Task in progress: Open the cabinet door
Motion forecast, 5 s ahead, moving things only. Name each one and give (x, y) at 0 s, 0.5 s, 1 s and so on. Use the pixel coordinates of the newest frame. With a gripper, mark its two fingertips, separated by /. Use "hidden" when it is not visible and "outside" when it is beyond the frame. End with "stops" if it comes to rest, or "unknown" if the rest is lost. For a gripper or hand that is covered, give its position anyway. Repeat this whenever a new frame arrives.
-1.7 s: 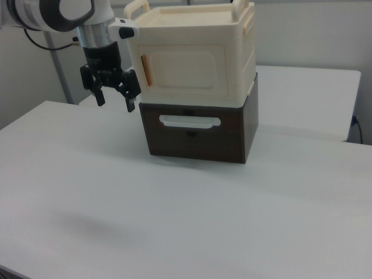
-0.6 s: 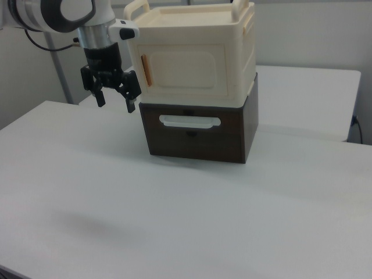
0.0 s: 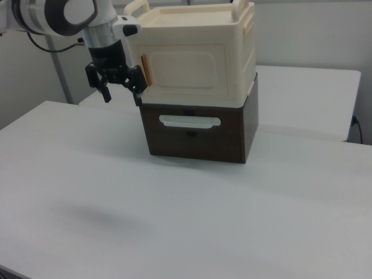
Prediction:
gripper: (139, 104)/(111, 101) (149, 85)/(122, 86) (150, 71)/(133, 70) (152, 66)/(140, 64) (153, 62)/(142, 61) (149, 59)/(138, 58) (149, 57)/(138, 55) (149, 57)/(138, 56) (149, 61)/(141, 61) (147, 62)/(142, 61) (144, 66)/(139, 65)

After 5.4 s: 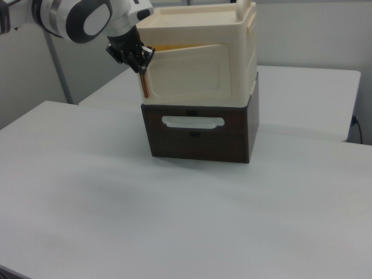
cream cabinet door with copper handle: (187, 74) (198, 84) (200, 86) (202, 87) (205, 88) (209, 89) (214, 90) (229, 90) (244, 90) (251, 90) (251, 91)
gripper: (144, 73)/(139, 72) (177, 89)/(159, 85) (214, 101)/(181, 91) (232, 103)/(198, 92) (202, 79)/(171, 69) (190, 82)/(161, 73) (219, 95)/(187, 86) (221, 94)/(189, 86) (178, 92)/(146, 85) (136, 89)/(108, 82) (136, 99)/(108, 92)

